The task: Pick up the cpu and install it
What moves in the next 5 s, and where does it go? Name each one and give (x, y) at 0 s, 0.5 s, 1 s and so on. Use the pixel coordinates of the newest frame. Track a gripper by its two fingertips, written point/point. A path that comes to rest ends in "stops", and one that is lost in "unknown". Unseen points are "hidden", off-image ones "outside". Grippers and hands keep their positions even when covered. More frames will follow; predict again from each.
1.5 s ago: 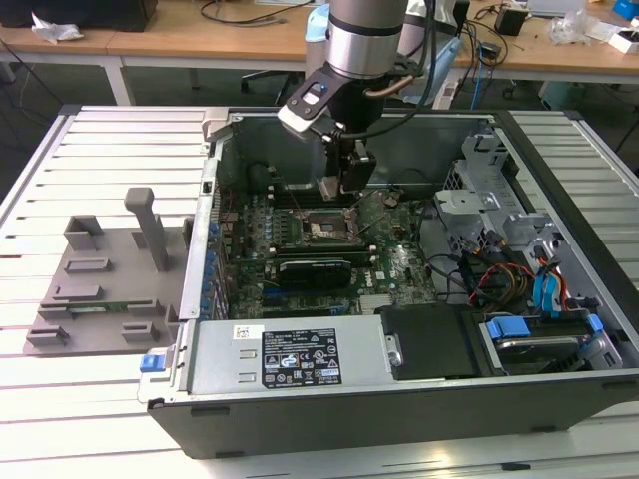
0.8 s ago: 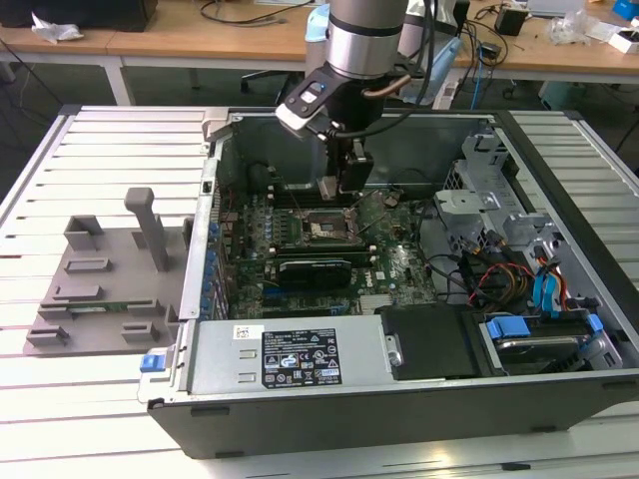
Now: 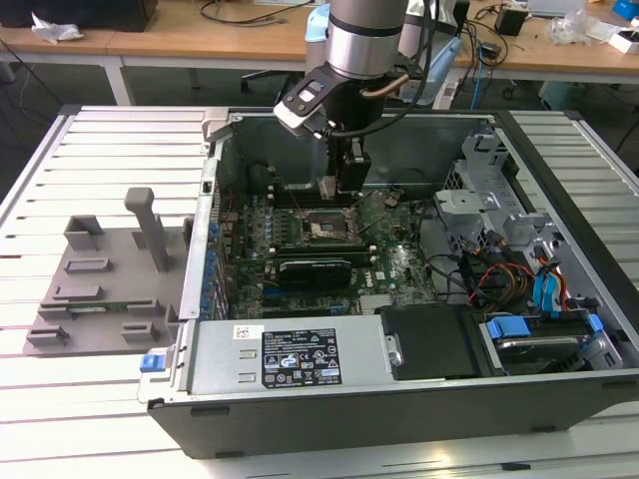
square silver CPU: (335, 188) (335, 191) (334, 194) (333, 196) (333, 198) (333, 199) (332, 200) (332, 200) (332, 200) stops
gripper: (340, 202)/(334, 182) (340, 203)/(334, 182) (339, 207)/(333, 186) (338, 210)/(332, 189) (337, 212)/(332, 191) (337, 213)/(332, 192) (337, 214)/(331, 193) stops

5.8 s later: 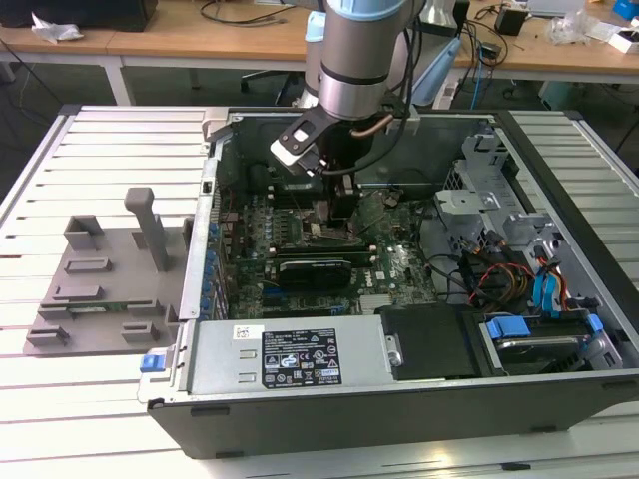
gripper: (333, 226)/(328, 205) (332, 226)/(327, 205) (331, 227)/(327, 206) (331, 228)/(326, 208) (330, 230)/(325, 209) (328, 233)/(324, 213) (328, 236)/(324, 215) stops

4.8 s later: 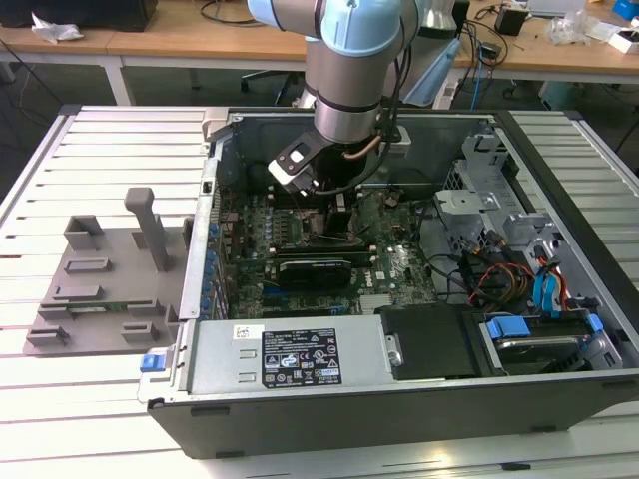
gripper: (329, 239)/(325, 219) (329, 241)/(325, 217) (329, 240)/(325, 216) (329, 238)/(325, 214) (330, 233)/(325, 209) (328, 226)/(326, 215) (326, 223)/(326, 223) (325, 226)/(325, 226) (328, 227)/(328, 227) (333, 226)/(333, 225) (334, 216)/(334, 215)

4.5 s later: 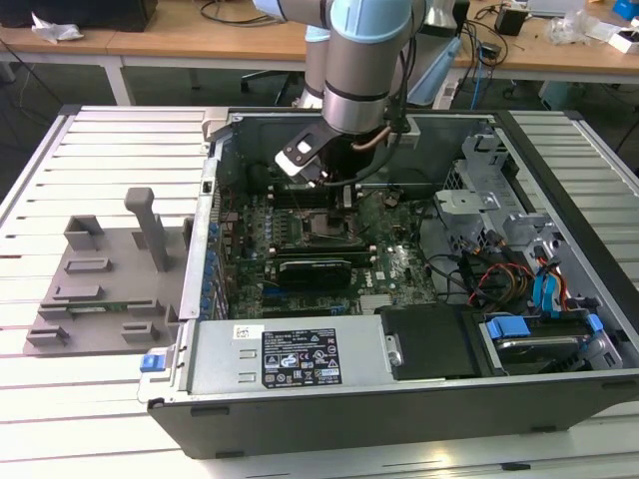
gripper: (333, 226)/(333, 225) (334, 216)/(334, 215) (335, 206)/(335, 205) (336, 196)/(336, 196) (338, 186)/(338, 185) (338, 185)/(338, 185) (338, 185)/(338, 185) (339, 185)/(339, 185) (356, 185)/(356, 185) (373, 185)/(373, 185) (393, 189)/(393, 188)

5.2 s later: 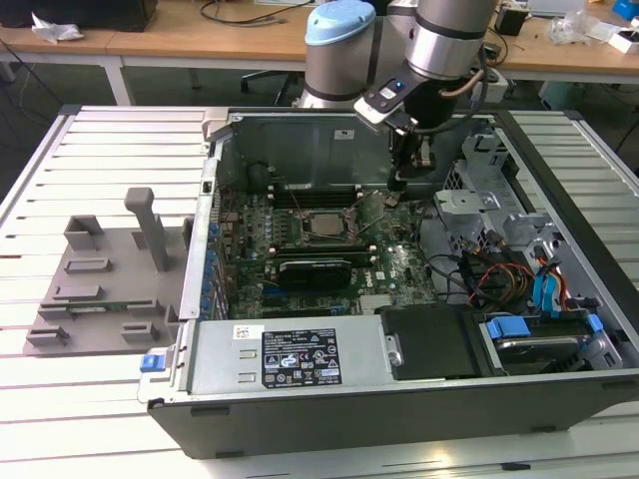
metal socket load plate: (368, 212) (368, 212) (367, 211) (364, 210) (356, 211) (348, 213) (340, 215) (332, 217) stops
gripper: (395, 190)/(395, 190) (396, 194)/(395, 194) (392, 198)/(392, 198) (382, 202)/(382, 202) (372, 202)/(372, 202) (365, 202)/(364, 202) (358, 202)/(358, 202) (351, 203)/(351, 203) (344, 206)/(344, 205) (331, 212)/(331, 211) (320, 216)/(320, 216)

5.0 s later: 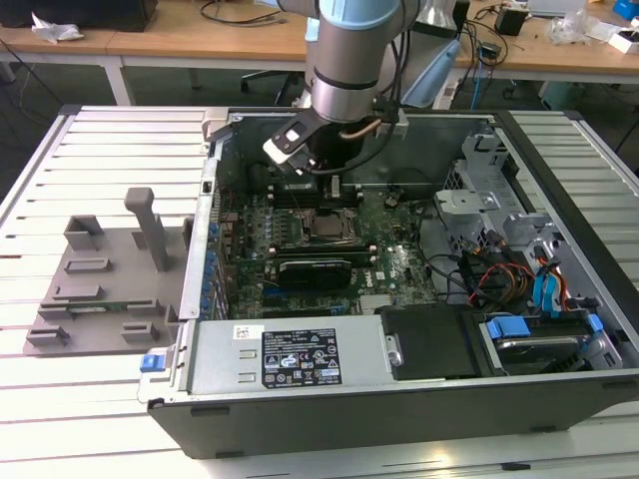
gripper: (320, 216)/(320, 216) (313, 218)/(313, 218) (311, 220)/(311, 220) (311, 221)/(311, 221) (320, 221)/(320, 221) (321, 212)/(321, 212) (323, 196)/(323, 195) stops

